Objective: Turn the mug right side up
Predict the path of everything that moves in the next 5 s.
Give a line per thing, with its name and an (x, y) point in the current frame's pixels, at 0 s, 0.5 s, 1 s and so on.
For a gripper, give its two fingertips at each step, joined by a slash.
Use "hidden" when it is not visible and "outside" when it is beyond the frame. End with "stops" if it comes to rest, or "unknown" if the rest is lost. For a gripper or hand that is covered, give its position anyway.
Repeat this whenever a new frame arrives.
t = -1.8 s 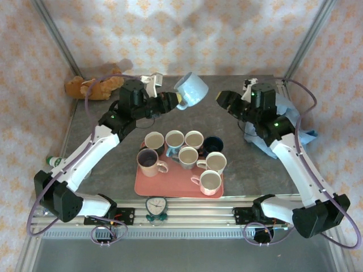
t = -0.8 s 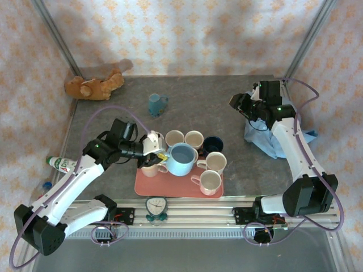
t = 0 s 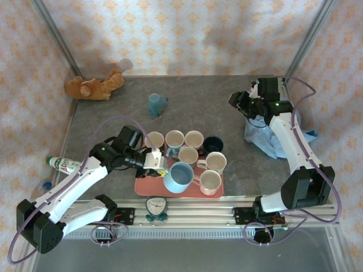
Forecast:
robot's left gripper: (166, 169)/(166, 172) (167, 172)/(166, 175) (168, 171)/(168, 173) (170, 171)/(169, 174) (170, 170)/(170, 175) (170, 167)/(169, 176) (167, 142)/(170, 151) (132, 132)/(141, 131) (127, 157)/(132, 155) (133, 155)/(139, 153) (138, 157)/(141, 155)
robot's right gripper: (231, 101)/(238, 107) (230, 102)/(237, 107) (229, 102)/(236, 107) (229, 102)/(236, 107) (229, 102)/(236, 108) (229, 102)/(236, 108) (233, 133)/(241, 137) (229, 159)/(236, 162) (223, 158)/(229, 162) (222, 159)/(228, 162) (220, 161)/(225, 164)

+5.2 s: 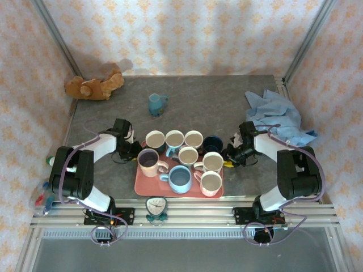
large light blue mug: (179, 179) (180, 178) (181, 176) (187, 169) (193, 159) stops
teal mug with yellow flower: (157, 105) (157, 105) (157, 105) (157, 105) (157, 105) (157, 105) (157, 105) (157, 105) (158, 105) (167, 104) (179, 102)
pink tray: (179, 170) (180, 169) (182, 167) (185, 160) (191, 152) stops
dark green mug with cream interior: (155, 143) (156, 142) (158, 141) (160, 136) (163, 130) stops
blue mug with cream interior: (174, 142) (175, 141) (176, 140) (179, 134) (181, 126) stops
black mug with cream interior: (194, 142) (194, 141) (195, 139) (197, 132) (199, 122) stops
navy mug: (212, 147) (213, 146) (214, 144) (215, 136) (216, 124) stops
grey mug with cream interior: (187, 158) (188, 157) (189, 155) (192, 148) (196, 138) stops
white mug: (211, 163) (212, 162) (213, 160) (216, 151) (220, 138) stops
pink mug: (209, 183) (210, 182) (212, 180) (217, 170) (223, 156) stops
peach mug with purple interior: (150, 163) (151, 162) (153, 160) (158, 156) (164, 150) stops
robot's left gripper: (139, 156)/(142, 155) (141, 156)/(142, 155) (142, 155)/(142, 155) (146, 152)/(146, 152) (151, 146)/(151, 146) (142, 141)/(148, 138) (136, 109)/(148, 106) (149, 94)/(162, 96) (149, 97)/(159, 99) (159, 93)/(168, 97) (174, 92)/(181, 98)
robot's right gripper: (220, 161)/(224, 164) (221, 162)/(223, 163) (223, 161)/(223, 161) (225, 150)/(226, 150) (228, 135)/(229, 136) (236, 125)/(241, 127) (247, 111)/(255, 115) (224, 90)/(233, 91) (198, 93)/(204, 88) (189, 98)/(191, 91) (186, 101)/(188, 94)

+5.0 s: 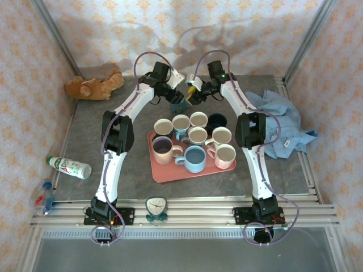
teal mug with yellow flower: (179, 102) (179, 102) (179, 102) (177, 100) (175, 89) (178, 69) (188, 56) (196, 52) (199, 54) (205, 55) (210, 58)
robot's left gripper: (174, 92)/(181, 98) (172, 91)/(181, 97) (165, 87)/(175, 91) (163, 92)/(173, 94) (156, 84)/(167, 86) (145, 79)/(156, 80) (162, 77)/(166, 69) (180, 80)/(181, 72) (189, 77)/(190, 70) (195, 71)/(196, 66) (201, 70)/(201, 69)
robot's right gripper: (186, 101)/(188, 93) (187, 104)/(189, 97) (186, 101)/(187, 94) (186, 99)/(186, 98) (184, 93)/(184, 92) (187, 64)/(188, 64) (197, 59)/(197, 60) (201, 64)/(201, 65) (204, 66)/(204, 66) (207, 70)/(207, 70) (212, 71)/(212, 72)

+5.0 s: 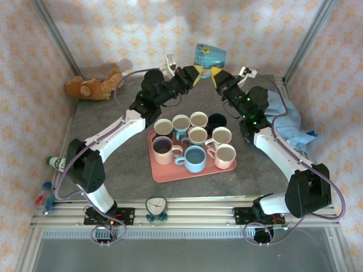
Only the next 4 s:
teal mug with yellow flower: (210, 58) (211, 60) (193, 74) (181, 133) (174, 162) (172, 167) stops
robot's left gripper: (201, 70)/(201, 69) (199, 71)/(200, 70) (182, 82)/(183, 82) (167, 144)/(168, 146) (164, 159)/(164, 161) (163, 164)/(163, 166) (161, 158)/(162, 169) (145, 129)/(154, 144) (113, 128)/(130, 129)
robot's right gripper: (212, 71)/(212, 72) (211, 74)/(211, 77) (234, 84)/(238, 89) (248, 101)/(255, 108) (247, 103)/(254, 109) (246, 103)/(253, 110) (246, 103)/(252, 110) (252, 107)/(261, 112) (251, 125)/(262, 128)

